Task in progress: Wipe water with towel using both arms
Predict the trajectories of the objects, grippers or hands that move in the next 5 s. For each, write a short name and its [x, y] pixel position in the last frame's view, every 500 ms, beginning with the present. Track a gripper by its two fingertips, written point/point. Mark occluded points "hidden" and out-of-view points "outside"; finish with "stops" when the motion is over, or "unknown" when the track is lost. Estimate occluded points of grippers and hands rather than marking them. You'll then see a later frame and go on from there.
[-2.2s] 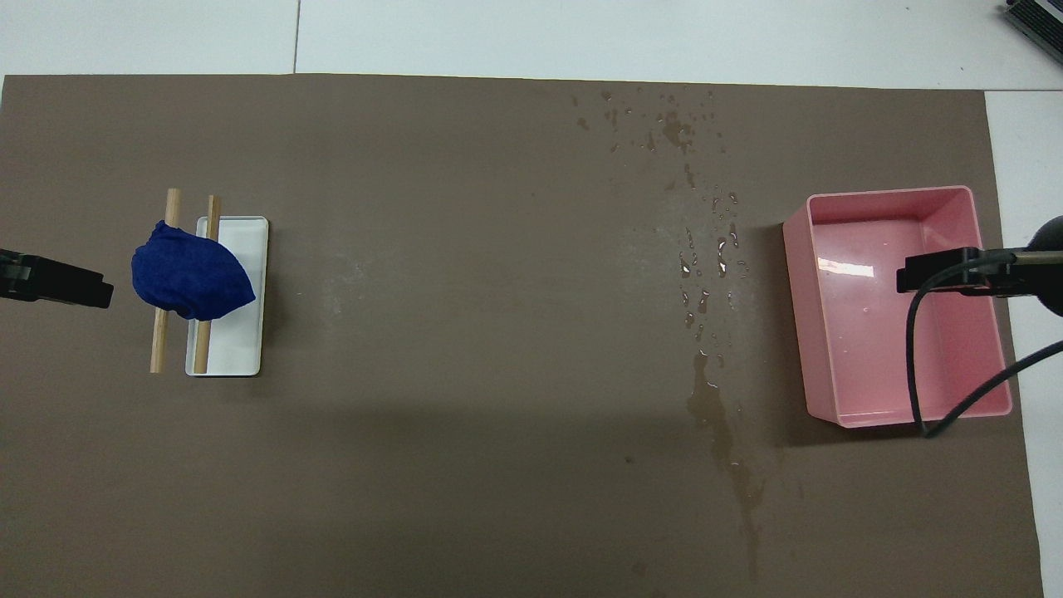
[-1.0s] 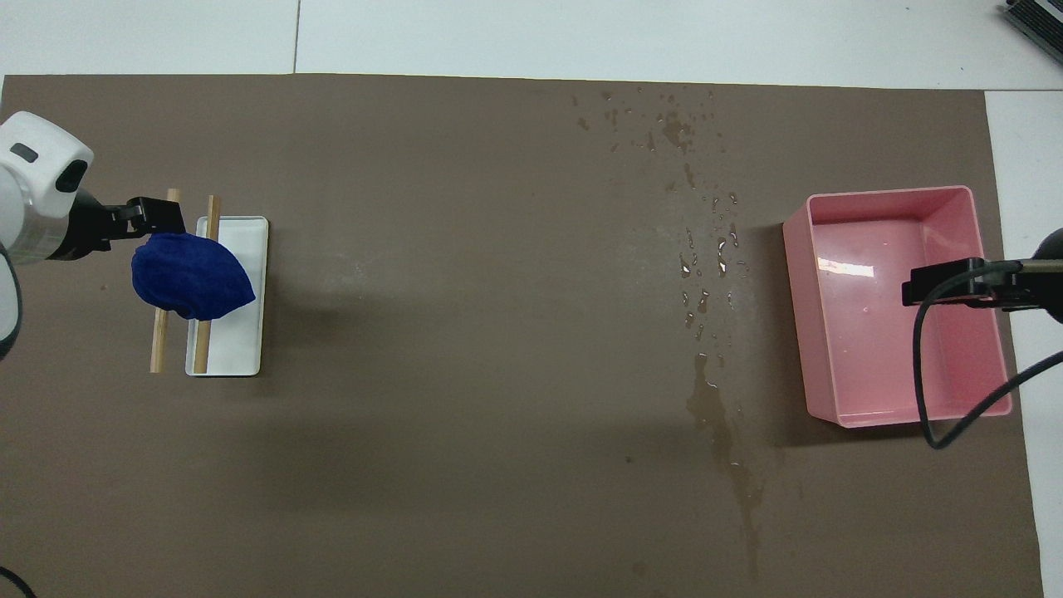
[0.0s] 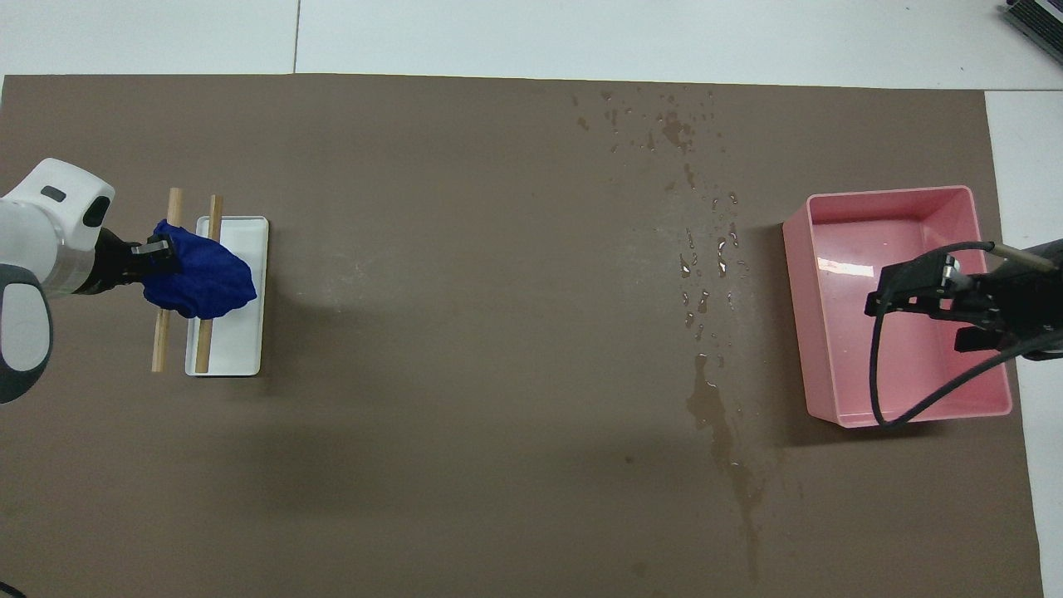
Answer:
blue towel: [198, 274] [216, 251] [242, 231] [418, 275] [547, 277] [630, 306] [646, 309] [646, 305] [637, 326] [638, 359] [731, 418]
robot's left gripper: [184, 263]/[153, 274] [160, 261]/[148, 265] [208, 216]/[203, 227] [390, 253]/[387, 267] [520, 261]/[518, 275] [608, 295]/[607, 310] [635, 294]/[635, 309] [638, 292]/[638, 307] [636, 278]/[637, 316] [518, 174]/[508, 268] [338, 177]/[281, 234]
robot's right gripper: [959, 339]/[875, 306] [936, 339]/[861, 294] [921, 343]/[849, 292] [824, 320]/[785, 241] [723, 330]/[710, 238] [646, 328]/[641, 236] [631, 334]/[624, 250] [622, 305]/[618, 280] [621, 304]/[618, 289] [651, 368]/[642, 357] [754, 411]/[740, 408]

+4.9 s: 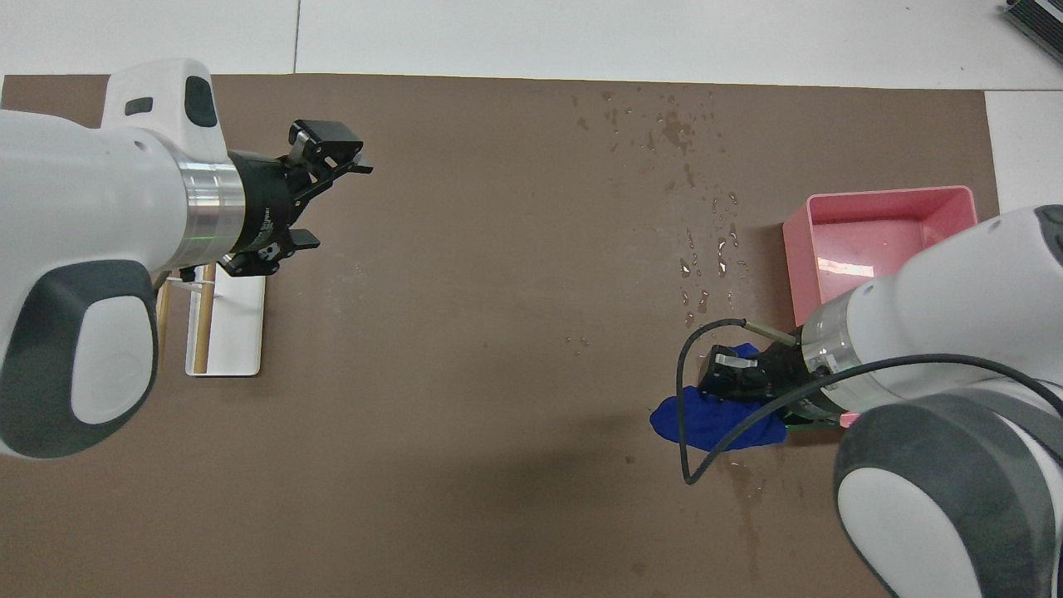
blue towel: [719, 412] [773, 442] [772, 430] [738, 425] [718, 416] [709, 405] [704, 376] [714, 313] [733, 243] [727, 245] [709, 273]
robot's left gripper: [369, 164]/[325, 235] [230, 244]/[136, 255] [174, 268]/[74, 267] [144, 273]/[48, 270] [148, 274]/[53, 270] [136, 273]/[41, 271] stops
robot's right gripper: [728, 407]/[715, 402] [784, 441]/[771, 441] [777, 434]/[765, 434] [742, 425]/[731, 423] [718, 410]/[707, 407] [708, 386]/[698, 384] [708, 345]/[698, 343] [731, 275]/[722, 274] [754, 212]/[744, 214] [736, 233]/[726, 235] [702, 284]/[693, 283]

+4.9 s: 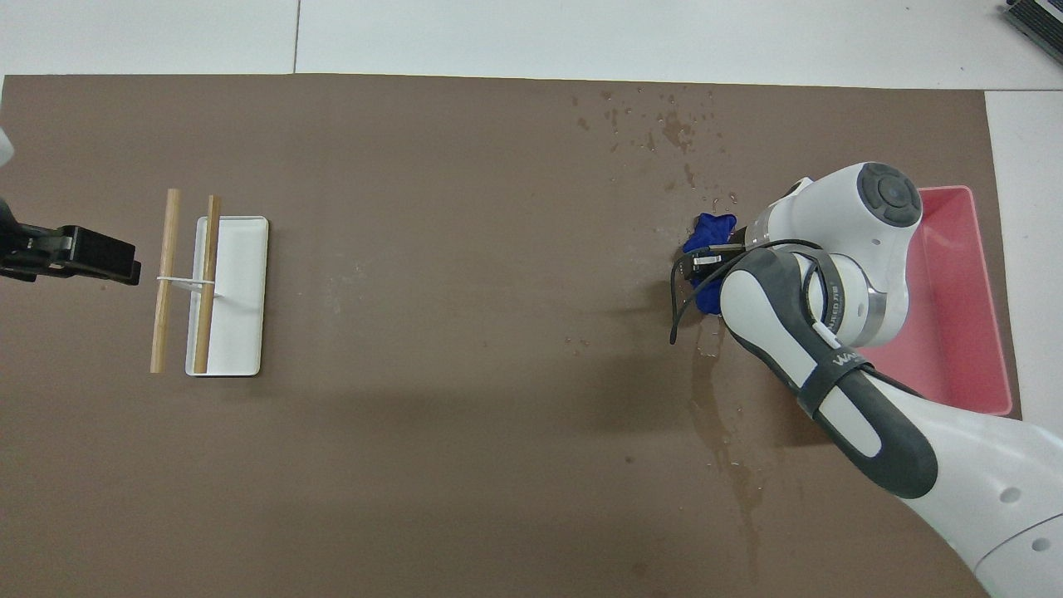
blue towel: [714, 266] [692, 301] [686, 355] [691, 389] [696, 396] [702, 371] [713, 317] [729, 266] [725, 282] [708, 330] [685, 364]
robot's right gripper: [708, 278]/[699, 278] [675, 328]/[668, 325] [669, 383]/[669, 383] [674, 423]/[674, 423] [685, 435]/[685, 435] [709, 415]/[709, 415] [717, 341]/[717, 341] [735, 282]/[735, 282] [725, 319]/[725, 319] [689, 359]/[689, 359] [658, 392]/[658, 392]

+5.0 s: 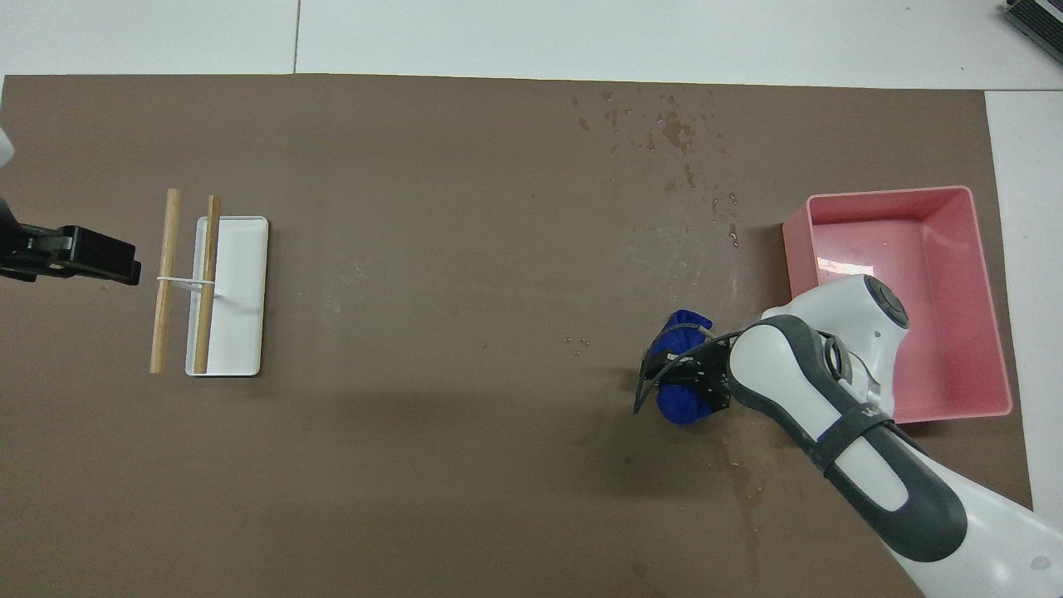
blue towel: [683, 367] [656, 397] [692, 393] [736, 372] [720, 363] [706, 387] [673, 381] [701, 318] [718, 260] [733, 224] [816, 222]
robot's right gripper: [656, 395]/[656, 395] [638, 431]/[638, 431] [719, 443]/[719, 443] [765, 402]/[765, 402] [720, 404]/[720, 404] [692, 421]/[692, 421] [635, 401]/[635, 401] [676, 327]/[676, 327] [700, 271]/[700, 271] [711, 229]/[711, 229] [813, 227]/[813, 227]

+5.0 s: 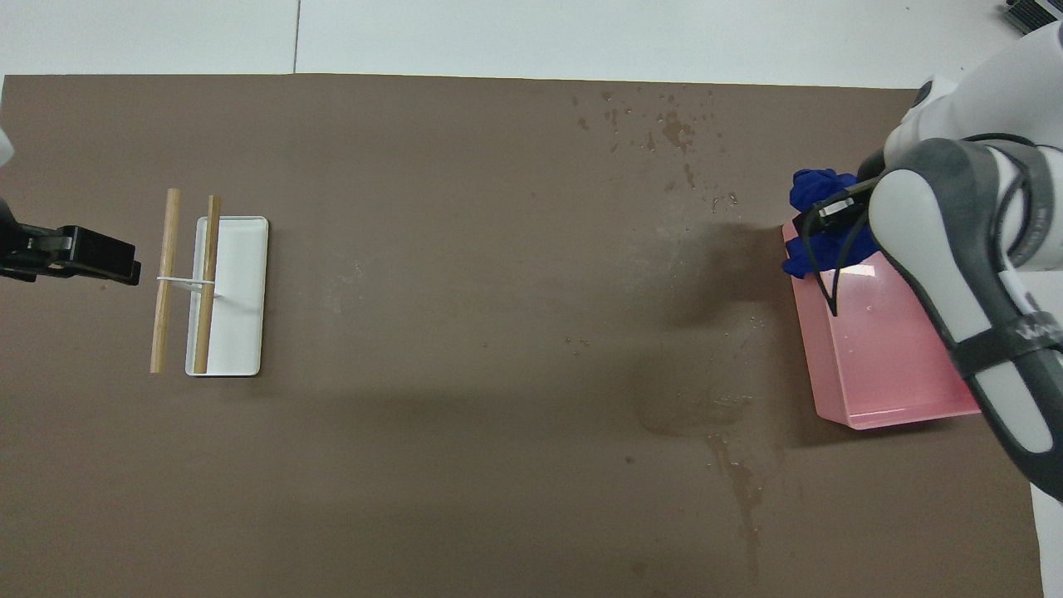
blue towel: [829, 224] [1001, 238] [944, 272] [915, 302] [879, 317] stops
robot's right gripper: [827, 228]/[827, 228] [1024, 250]/[1024, 250] [951, 278]/[951, 278] [956, 288]/[932, 300] [997, 268]/[933, 299] outside/[1000, 298] [1057, 267]/[975, 304] [1005, 264]/[914, 292] [1028, 270]/[936, 293] stops

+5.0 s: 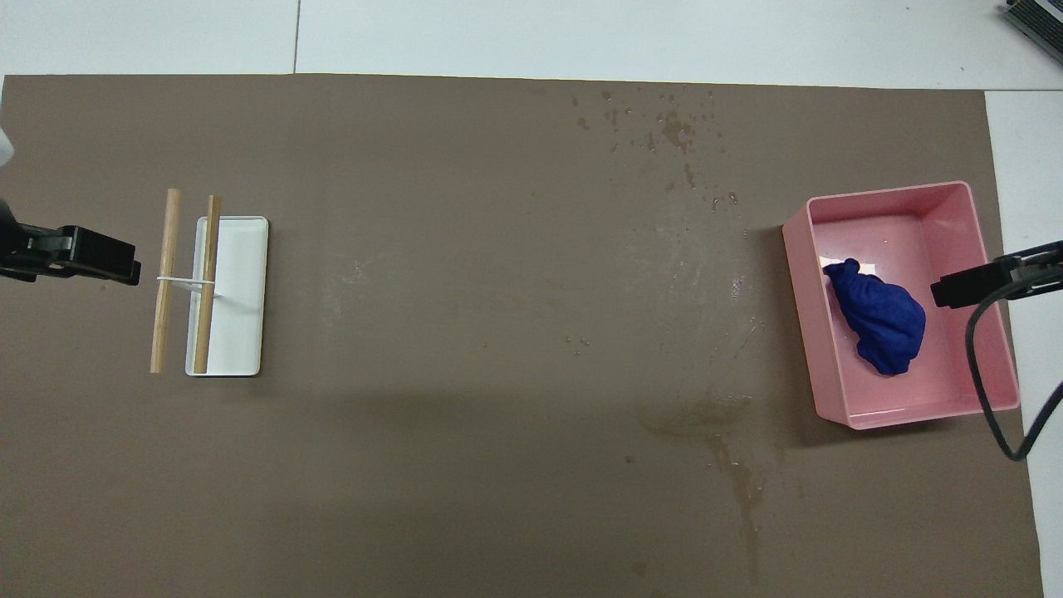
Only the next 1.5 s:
robot's right gripper: [1034, 274]/[942, 295] outside/[973, 296] [1047, 285]/[951, 292] [1035, 292]/[940, 298]

